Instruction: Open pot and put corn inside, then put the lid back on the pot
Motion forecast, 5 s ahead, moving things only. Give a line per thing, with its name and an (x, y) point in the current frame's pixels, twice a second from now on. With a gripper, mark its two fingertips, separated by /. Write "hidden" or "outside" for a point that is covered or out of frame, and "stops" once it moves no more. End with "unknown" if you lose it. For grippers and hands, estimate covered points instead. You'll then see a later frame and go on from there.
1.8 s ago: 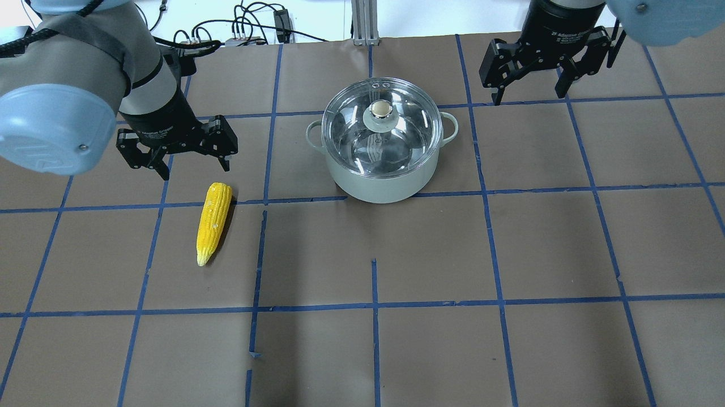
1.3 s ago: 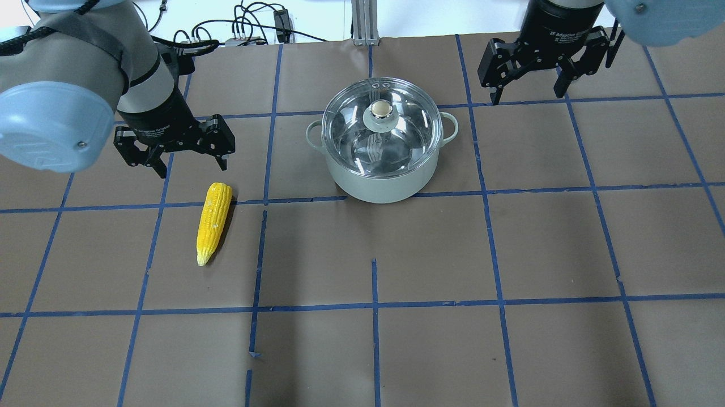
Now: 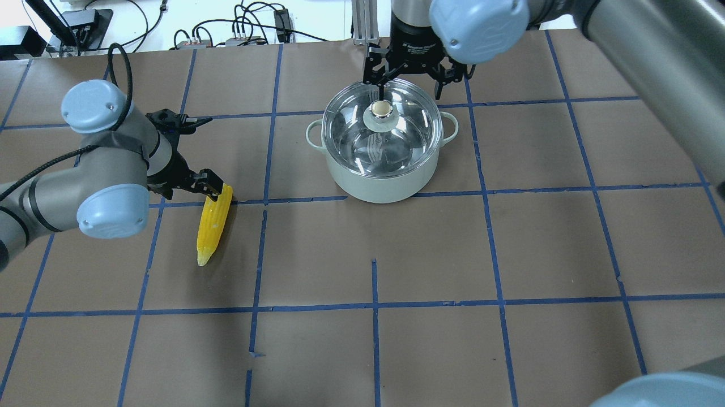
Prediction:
yellow corn cob: (213, 223) (213, 223) (213, 223) (212, 221) (195, 206) (213, 177) (276, 143) (352, 117) (387, 111) (395, 118) (385, 128)
glass pot lid with knob: (382, 127) (382, 127) (382, 127) (382, 124) (398, 103) (445, 86) (510, 83) (527, 92) stops
robot's left gripper: (180, 198)/(221, 201) (192, 209)/(230, 214) (195, 213)/(232, 218) (200, 212)/(227, 216) (192, 197)/(204, 198) (185, 171)/(196, 170) (265, 128)/(276, 126) (339, 102)/(349, 100) (379, 95)/(389, 94) (385, 103)/(395, 102) (375, 115)/(385, 113)
robot's right gripper: (372, 102)/(421, 101) (359, 113)/(404, 112) (359, 118)/(403, 118) (369, 117)/(394, 117) (376, 89)/(401, 89) (438, 65)/(464, 64) (501, 70)/(526, 68) (517, 78)/(542, 76) stops

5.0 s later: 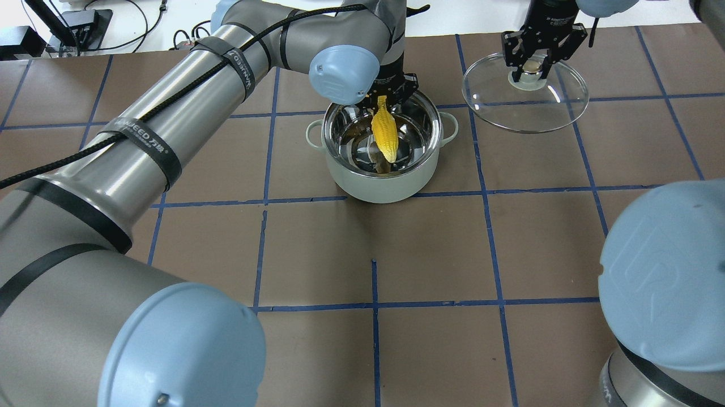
glass pot lid with knob: (526, 93) (525, 93) (524, 91) (514, 87) (443, 97) (391, 111) (386, 119) (382, 126) stops
robot's left gripper: (374, 116)/(384, 114) (364, 110)/(386, 107) (350, 102)/(391, 94) (291, 101)/(334, 98) (206, 130)/(252, 126) (175, 143)/(225, 138) (166, 155)/(220, 150) (163, 154)/(219, 149) (174, 151)/(231, 148) (185, 151)/(242, 150) (187, 151)/(244, 150)
robot's right gripper: (516, 79)/(540, 77) (516, 80)/(540, 77) (515, 79)/(540, 77) (503, 72)/(528, 69) (427, 81)/(452, 77) (369, 101)/(393, 98) (373, 114)/(397, 111) (372, 116)/(396, 113) stops

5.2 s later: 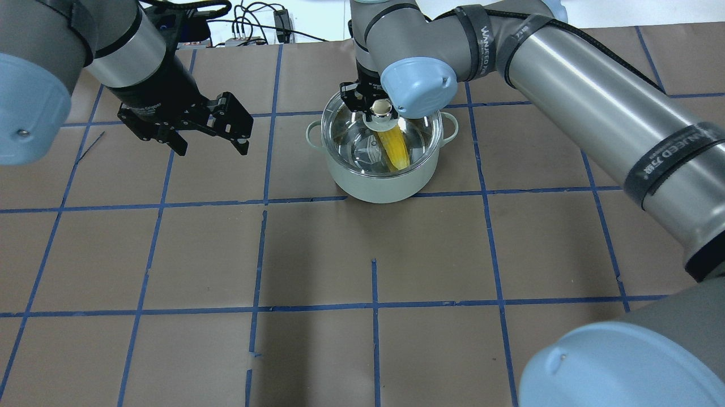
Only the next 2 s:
robot's left gripper: (186, 150)/(243, 149) (178, 147)/(236, 145) (178, 136)/(235, 134) (178, 143)/(235, 141) (160, 148)/(219, 148)
robot's right gripper: (369, 118)/(393, 115) (369, 116)/(393, 114) (367, 115)/(397, 113) (370, 104)/(415, 102) (449, 93)/(500, 88)

